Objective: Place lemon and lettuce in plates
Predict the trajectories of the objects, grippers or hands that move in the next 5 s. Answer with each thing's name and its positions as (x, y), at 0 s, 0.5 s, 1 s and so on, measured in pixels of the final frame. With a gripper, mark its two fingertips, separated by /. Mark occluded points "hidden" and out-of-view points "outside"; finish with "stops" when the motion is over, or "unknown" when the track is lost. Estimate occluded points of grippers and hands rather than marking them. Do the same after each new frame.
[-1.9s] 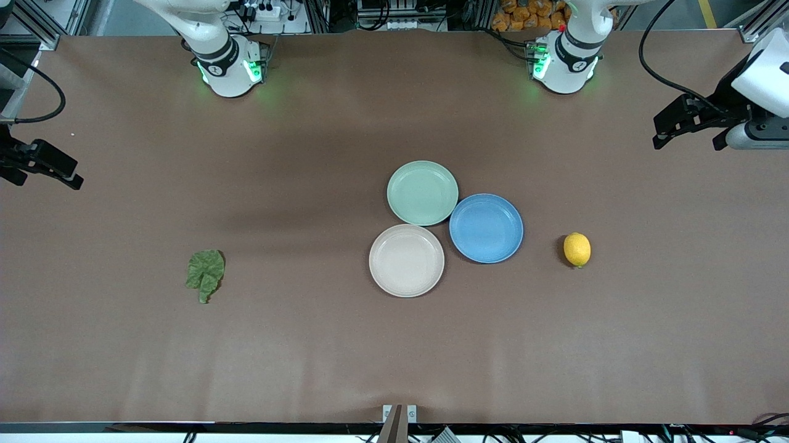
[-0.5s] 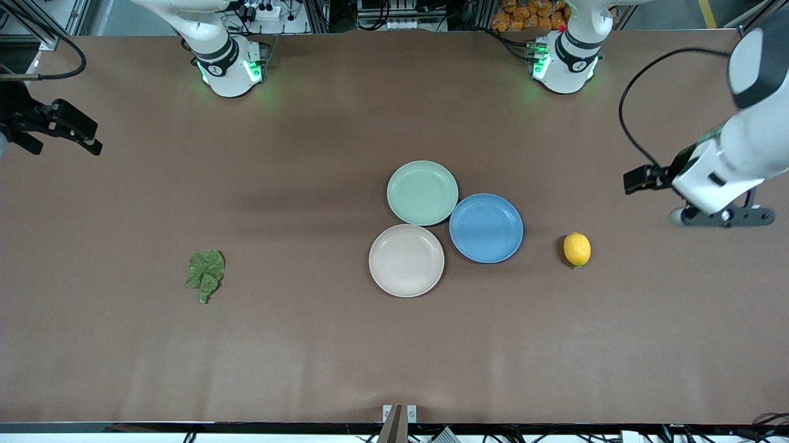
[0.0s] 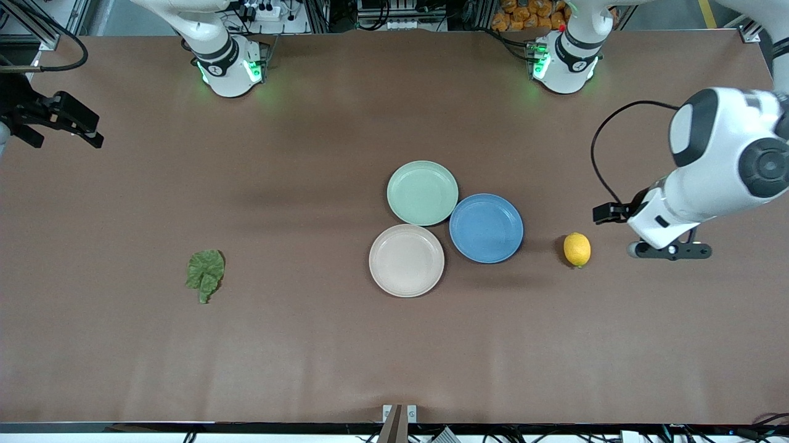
yellow lemon: (577, 250) (577, 250) (577, 250) (577, 251) (579, 253) (581, 255) (590, 265) (577, 271) (541, 271) (497, 264) (452, 258)
green lettuce leaf: (206, 273) (206, 273) (206, 273) (206, 273) (206, 273) (206, 273) (204, 272) (194, 266) (185, 229) (236, 184) (344, 172)
robot's left gripper: (598, 221)/(640, 222) (577, 223)/(614, 224) (575, 235)/(610, 236) (571, 242)/(604, 243) (567, 244)/(600, 246) (572, 251)/(594, 251) (580, 262)/(604, 263) (570, 268)/(595, 268) (530, 269)/(555, 266) (485, 263)/(509, 256) (439, 260)/(462, 252)
robot's right gripper: (44, 143)/(99, 143) (53, 143)/(107, 143) (93, 171)/(140, 171) (147, 230)/(185, 230) (170, 267)/(201, 269) (184, 283)/(209, 285) (195, 286)/(204, 286) (197, 284)/(198, 284) (177, 238)/(178, 238) (236, 187)/(237, 187) (350, 177)/(351, 177)

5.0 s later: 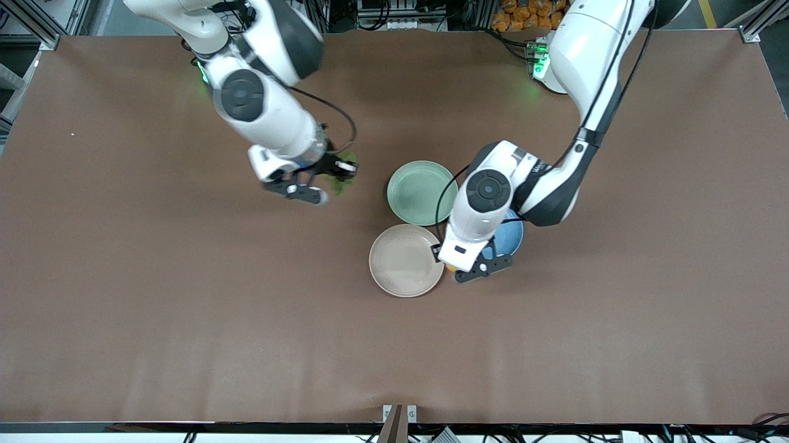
yellow lemon: (454, 258) (430, 258) (409, 264) (402, 269) stops
green lettuce leaf: (340, 171) (385, 182) (414, 191) stops
robot's left gripper: (443, 260)/(466, 252) (408, 258)/(430, 251) (402, 259)/(433, 249) (415, 269)/(446, 257) (470, 290)/(501, 276) (530, 292)/(562, 281) (563, 278)/(595, 267) (561, 246)/(593, 237) (552, 213)/(585, 204) (573, 225)/(610, 215) (643, 209)/(689, 199)
robot's right gripper: (343, 177)/(344, 177) (411, 176)/(412, 177) (416, 191)/(422, 194) (396, 173)/(424, 186) (338, 162)/(377, 173) (229, 186)/(274, 195) (101, 202)/(152, 206) (33, 193)/(88, 196) (28, 190)/(83, 193) (40, 181)/(95, 180) (62, 161)/(113, 157)

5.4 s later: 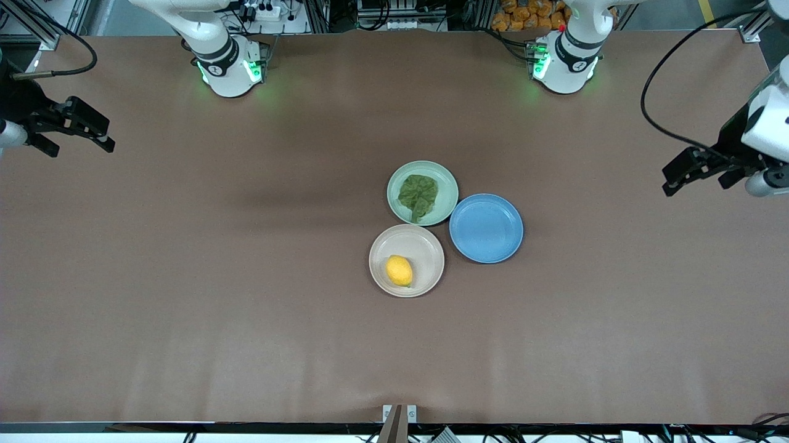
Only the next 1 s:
robot's left gripper: (668, 193)/(719, 185) (654, 165)/(706, 162) (662, 157)/(716, 154)

